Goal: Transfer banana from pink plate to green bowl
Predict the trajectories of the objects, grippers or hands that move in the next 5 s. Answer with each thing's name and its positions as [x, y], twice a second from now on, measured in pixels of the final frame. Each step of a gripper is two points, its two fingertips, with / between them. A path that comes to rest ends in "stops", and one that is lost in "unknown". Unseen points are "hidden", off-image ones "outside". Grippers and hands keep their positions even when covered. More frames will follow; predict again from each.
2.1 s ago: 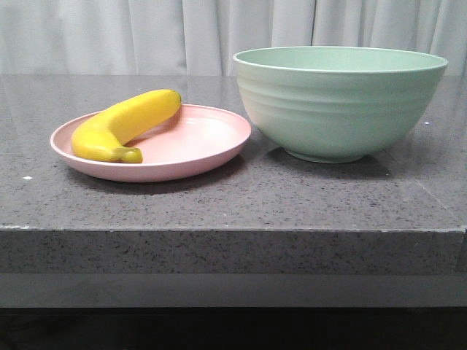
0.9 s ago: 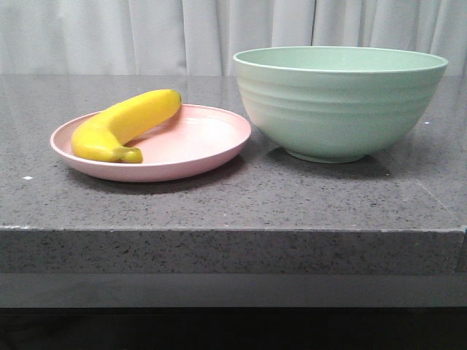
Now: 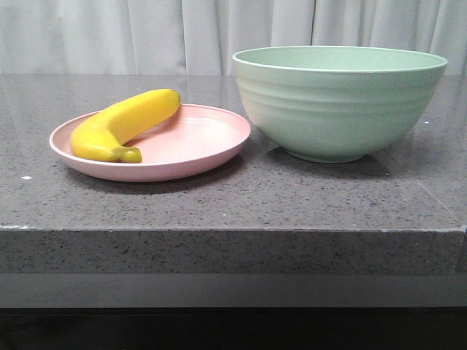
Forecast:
yellow banana: [123, 123] [123, 123] [123, 123] [123, 123] [124, 123] [127, 125] [135, 98] hidden hidden hidden hidden
left gripper: outside outside outside outside [83, 114]/[153, 122] [95, 136]/[148, 145] [105, 106]/[152, 115] outside outside outside outside

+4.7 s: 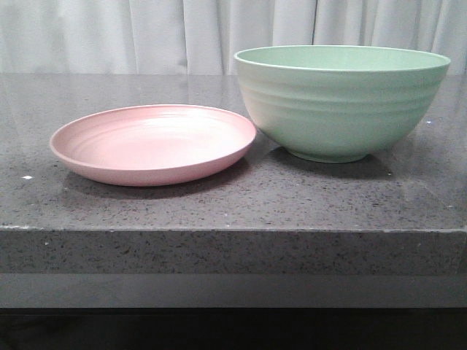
yellow banana: hidden hidden hidden hidden hidden [87, 3] [196, 8] [268, 22] [286, 49] [300, 71] [299, 71]
right gripper: outside outside outside outside outside outside outside outside outside [274, 39]/[301, 39] [280, 21]/[308, 20]

